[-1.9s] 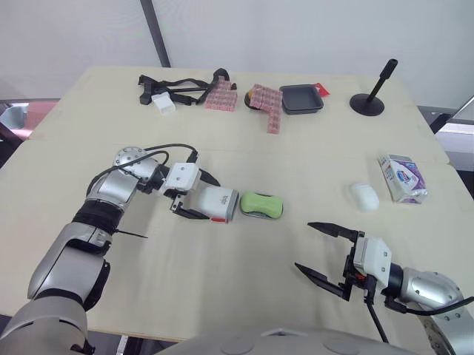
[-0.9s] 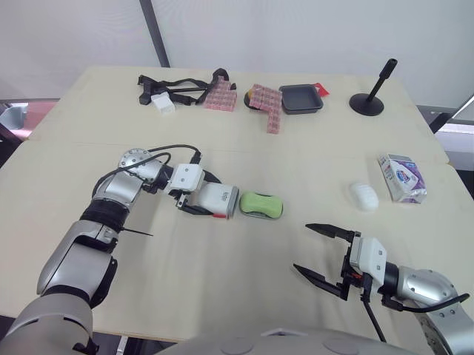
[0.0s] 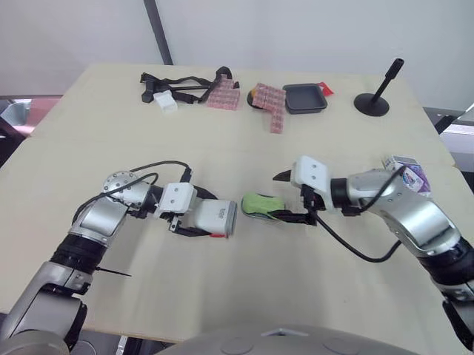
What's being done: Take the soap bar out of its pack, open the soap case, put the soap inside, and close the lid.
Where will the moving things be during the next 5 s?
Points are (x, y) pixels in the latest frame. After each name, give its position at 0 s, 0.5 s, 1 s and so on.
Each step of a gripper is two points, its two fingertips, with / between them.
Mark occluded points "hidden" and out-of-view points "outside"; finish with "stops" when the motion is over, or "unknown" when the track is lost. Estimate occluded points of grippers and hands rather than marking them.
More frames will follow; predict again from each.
grey soap case with red latch: (215, 217) (218, 221) (220, 222) (220, 221) (222, 220) (231, 215) (241, 209) (243, 208) (248, 209) stops
green soap bar on grey tray: (263, 206) (263, 206) (263, 205) (264, 204) (278, 205) (285, 208) (282, 211) (277, 210) (279, 208) (280, 210) (281, 212)
left gripper: (220, 201)/(211, 234) (222, 204)/(214, 237) (224, 205)/(217, 239) (224, 204)/(218, 237) (226, 204)/(220, 236) (234, 199)/(229, 231) (244, 193)/(240, 225) (246, 192)/(243, 224) (251, 193)/(248, 226) stops
right gripper: (273, 179)/(267, 213) (264, 188)/(260, 214) (259, 193)/(255, 217) (258, 193)/(255, 218) (276, 194)/(272, 219) (283, 197)/(280, 223) (281, 199)/(278, 227) (275, 198)/(272, 224) (274, 197)/(272, 224) (287, 200)/(285, 230) (300, 203)/(299, 237)

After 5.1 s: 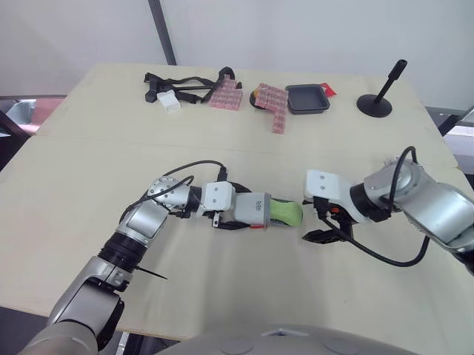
grey soap case with red latch: (251, 209) (251, 210) (250, 211) (249, 211) (253, 212) (254, 211) (256, 211) (260, 204) (263, 196) (267, 191) (268, 191)
green soap bar on grey tray: (281, 212) (288, 216) (290, 218) (282, 215) (260, 212) (259, 211) (261, 211) (266, 203) (270, 196) (274, 191) (276, 190)
left gripper: (254, 194)/(251, 226) (253, 194)/(250, 226) (252, 195)/(249, 227) (252, 195)/(249, 226) (255, 195)/(252, 227) (255, 195)/(252, 226) (256, 195)/(254, 227) (259, 187)/(259, 221) (263, 178)/(264, 213) (267, 174)/(268, 208) (269, 173)/(270, 208)
right gripper: (302, 203)/(301, 238) (311, 216)/(310, 229) (313, 221)/(312, 225) (302, 218)/(301, 223) (288, 210)/(287, 213) (284, 210)/(283, 213) (301, 217)/(301, 220) (303, 219)/(301, 230) (298, 215)/(291, 227) (286, 204)/(276, 209) (277, 200)/(266, 199)

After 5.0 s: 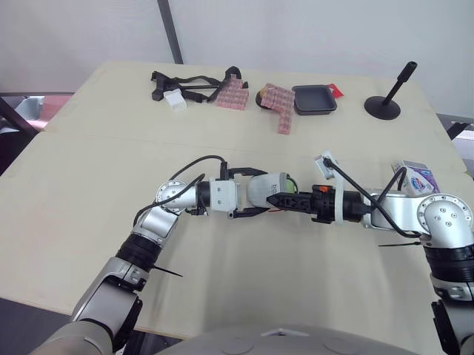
grey soap case with red latch: (268, 191) (269, 189) (269, 189) (270, 190) (279, 198) (289, 206) (296, 202) (303, 198) stops
green soap bar on grey tray: (276, 190) (277, 189) (278, 189) (278, 189) (287, 196) (296, 203) (301, 200) (306, 197) stops
left gripper: (269, 173)/(270, 208) (269, 172)/(270, 207) (270, 171)/(271, 206) (270, 169)/(272, 208) (266, 167)/(268, 204) (265, 167)/(267, 200) (277, 171)/(280, 205) (289, 176)/(294, 210) (294, 178)/(298, 213) (297, 179)/(300, 213) (298, 182)/(301, 210)
right gripper: (277, 200)/(266, 199) (277, 198)/(266, 196) (278, 197)/(268, 197) (278, 198)/(268, 198) (286, 202)/(278, 208) (295, 204)/(289, 218) (298, 199)/(294, 215) (301, 193)/(300, 212) stops

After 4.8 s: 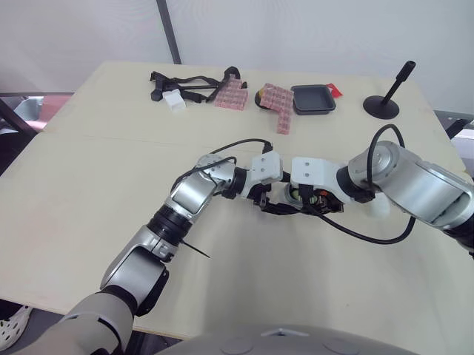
grey soap case with red latch: (301, 197) (302, 198) (302, 198) (302, 198) (302, 197) (288, 206) (279, 208) (276, 206) (275, 205) (277, 202) (280, 202)
green soap bar on grey tray: (304, 196) (304, 197) (304, 197) (304, 197) hidden (282, 207) (280, 205) (277, 203) (276, 202) (278, 199) (281, 199)
white soap case lid: (378, 204) (378, 204) (378, 204) (378, 204) (378, 204) hidden (370, 199) (369, 198) (368, 197) (368, 198) (377, 202)
left gripper: (298, 180)/(301, 212) (298, 185)/(301, 209) (298, 186)/(301, 207) (298, 186)/(301, 207) (298, 186)/(301, 206) (284, 192)/(287, 214) (274, 194)/(278, 217) (272, 192)/(276, 215) (270, 192)/(275, 214) (272, 189)/(277, 211) (275, 188)/(281, 211)
right gripper: (301, 192)/(299, 211) (301, 192)/(300, 211) (301, 192)/(300, 211) (301, 192)/(299, 211) (297, 186)/(295, 218) (298, 190)/(296, 225) (305, 197)/(299, 232) (370, 216)/(350, 243) (427, 230)/(396, 244) (440, 209)/(406, 218) (403, 191)/(386, 194)

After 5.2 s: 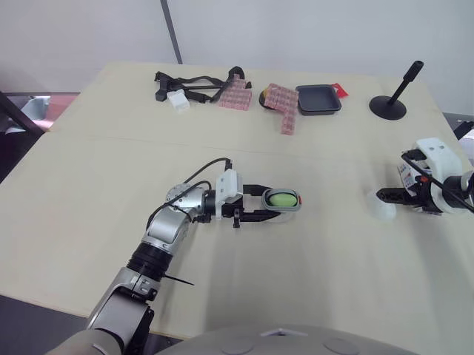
white soap case lid: (382, 205) (382, 205) (382, 205) (377, 200) (351, 182) (326, 188) (300, 194) (294, 195) (289, 194) stops
right gripper: (381, 194)/(376, 194) (377, 200)/(370, 203) (377, 200)/(371, 205) (373, 195)/(367, 204) (354, 178)/(347, 194) (327, 181)/(324, 200) (301, 184)/(302, 207) (295, 184)/(298, 208) (289, 183)/(292, 205) stops

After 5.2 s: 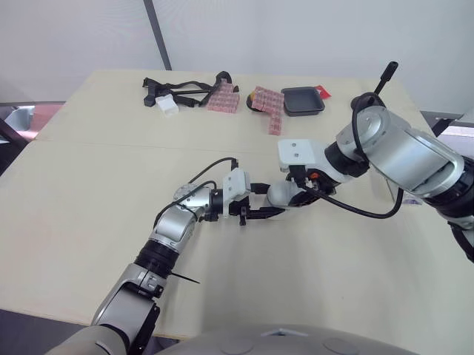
right gripper: (286, 182)/(288, 205) (286, 182)/(289, 205) (293, 183)/(295, 213) (309, 187)/(308, 221) (330, 193)/(324, 225) (333, 204)/(330, 213) (328, 200)/(328, 202) (309, 172)/(308, 175) (284, 177)/(284, 179) (283, 182)/(282, 184) (283, 182)/(283, 184)

